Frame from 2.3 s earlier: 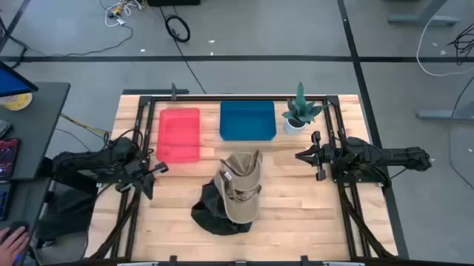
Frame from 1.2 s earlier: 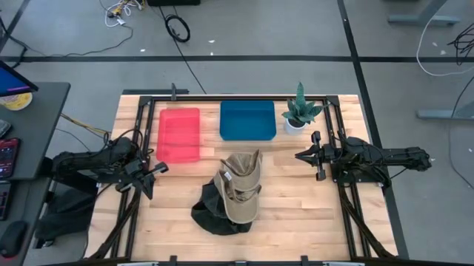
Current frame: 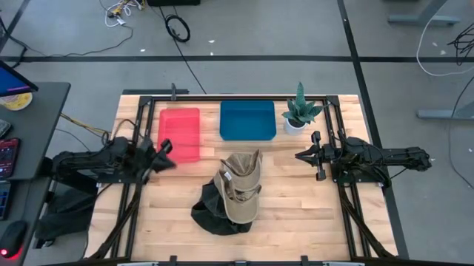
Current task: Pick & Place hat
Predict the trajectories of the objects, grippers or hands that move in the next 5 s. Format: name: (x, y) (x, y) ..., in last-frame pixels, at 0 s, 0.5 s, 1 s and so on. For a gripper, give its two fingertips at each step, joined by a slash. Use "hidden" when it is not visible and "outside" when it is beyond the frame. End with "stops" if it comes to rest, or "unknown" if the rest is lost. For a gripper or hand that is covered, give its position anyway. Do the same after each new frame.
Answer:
robot's left gripper: (176, 164)/(176, 164) (167, 125)/(167, 125) (188, 111)/(188, 111) (189, 111)/(189, 111) (188, 106)/(188, 107) (190, 106)/(190, 107) (189, 104)/(189, 106) (186, 105)/(186, 107) (190, 106)/(190, 107) (201, 124)/(202, 131) (201, 131)/(203, 141)
robot's right gripper: (295, 157)/(295, 156) (295, 157)/(295, 156) (301, 153)/(301, 152) (330, 130)/(329, 129) (318, 113)/(317, 111) (298, 102)/(298, 101) (287, 137)/(285, 133) (288, 139)/(286, 133) (280, 141)/(278, 134) (273, 153)/(277, 147) (265, 157)/(274, 158)

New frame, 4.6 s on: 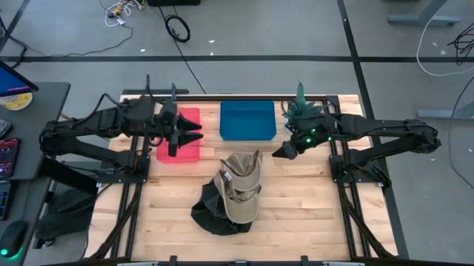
tan baseball cap: (241, 171) (241, 171) (241, 171) (241, 171) (242, 162) (242, 147) (241, 132) (240, 128) (237, 128) (232, 130) (224, 127)
robot's left gripper: (202, 127)/(203, 135) (201, 131)/(203, 140) (201, 131)/(203, 140) (201, 130)/(203, 139) (201, 129)/(203, 139) (201, 129)/(204, 138) (205, 118)/(207, 125) (204, 101)/(207, 109) (208, 91)/(212, 100) (221, 103)/(225, 111) (223, 108)/(224, 111)
robot's right gripper: (272, 155)/(278, 150) (263, 161)/(272, 163) (254, 169)/(263, 173) (254, 171)/(255, 171) (255, 164)/(256, 165) (259, 153)/(259, 152) (266, 125)/(266, 125) (265, 128)/(265, 127) (262, 126)/(262, 125) (259, 127)/(259, 127) (258, 128)/(258, 128)

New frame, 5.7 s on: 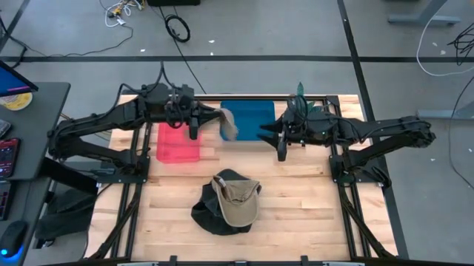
tan baseball cap: (212, 124) (197, 124) (182, 124) (178, 121) (177, 118) (179, 114) (177, 112) (178, 112) (178, 116) (179, 122) (180, 127)
robot's left gripper: (220, 112)/(221, 113) (195, 112)/(196, 114) (186, 110)/(186, 111) (181, 106)/(182, 107) (180, 103)/(180, 104) (185, 99)/(185, 100) (183, 97)/(183, 99) (183, 97)/(183, 98) (185, 104)/(185, 105) (180, 118)/(180, 119) (180, 126)/(180, 127)
robot's right gripper: (257, 135)/(259, 127) (258, 135)/(261, 125) (252, 137)/(256, 129) (247, 141)/(251, 133) stops

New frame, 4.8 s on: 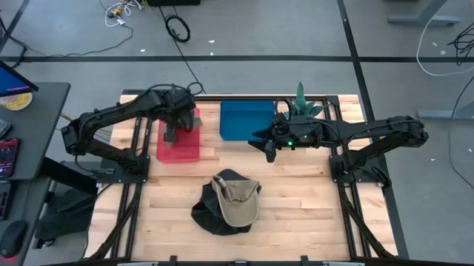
tan baseball cap: (180, 126) (180, 130) (183, 125) (191, 106) (198, 87) (205, 84) (212, 93) (217, 101) (219, 106) (220, 110) (224, 114)
robot's left gripper: (181, 121)/(181, 122) (176, 128)/(176, 129) (178, 120)/(179, 121) (186, 101)/(187, 101) (194, 80)/(195, 79) (197, 70)/(197, 70) (206, 76)/(207, 76) (217, 86)/(218, 86) (222, 89)/(223, 89) (223, 91)/(224, 91) (225, 96)/(226, 97)
robot's right gripper: (248, 142)/(252, 134) (249, 143)/(253, 135) (249, 143)/(253, 135) (249, 143)/(253, 135) (247, 141)/(251, 131) (244, 126)/(248, 109) (217, 123)/(224, 105) (210, 113)/(220, 99) (207, 114)/(218, 102) (207, 114)/(214, 105) (211, 116)/(211, 115)

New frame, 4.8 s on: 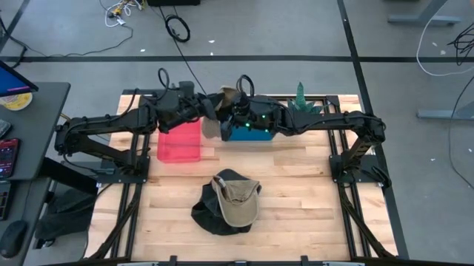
tan baseball cap: (221, 112) (230, 116) (247, 114) (245, 115) (243, 116) (242, 117) (244, 118) (247, 119) stops
robot's left gripper: (224, 93)/(224, 93) (223, 97)/(225, 99) (199, 85)/(201, 89) (197, 93)/(200, 96) (199, 100)/(201, 103) (200, 102)/(202, 106) (210, 107)/(213, 110) (214, 109)/(217, 113) (214, 109)/(217, 113) (215, 116)/(218, 119) (212, 158)/(210, 164)
robot's right gripper: (210, 112)/(210, 112) (218, 118)/(219, 118) (239, 112)/(239, 111) (238, 107)/(238, 107) (233, 110)/(233, 110) (234, 114)/(234, 114) (245, 117)/(246, 116) (253, 122)/(256, 119) (251, 122)/(260, 112) (265, 124)/(274, 117) (266, 159)/(269, 154)

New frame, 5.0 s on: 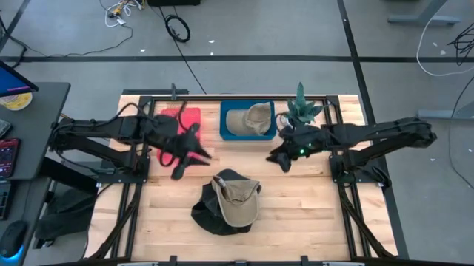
tan baseball cap: (237, 201) (237, 201) (237, 201) (238, 197) (237, 171) (236, 146) (238, 135) (239, 124) (238, 120) (233, 138) (236, 140)
robot's left gripper: (212, 158)/(210, 164) (213, 167)/(210, 176) (217, 172)/(210, 186) (221, 179)/(217, 185) (218, 183)/(218, 184) (230, 130)/(230, 131) (221, 73)/(221, 73) (231, 83)/(231, 83) (225, 109)/(225, 109) (227, 131)/(227, 131) (232, 134)/(232, 134)
robot's right gripper: (266, 159)/(269, 154) (260, 167)/(262, 162) (260, 166)/(262, 162) (260, 165)/(262, 162) (260, 165)/(262, 162) (259, 173)/(259, 168) (257, 165)/(257, 160) (256, 144)/(255, 138) (257, 144)/(255, 145) (253, 123)/(250, 135) (246, 125)/(246, 137)

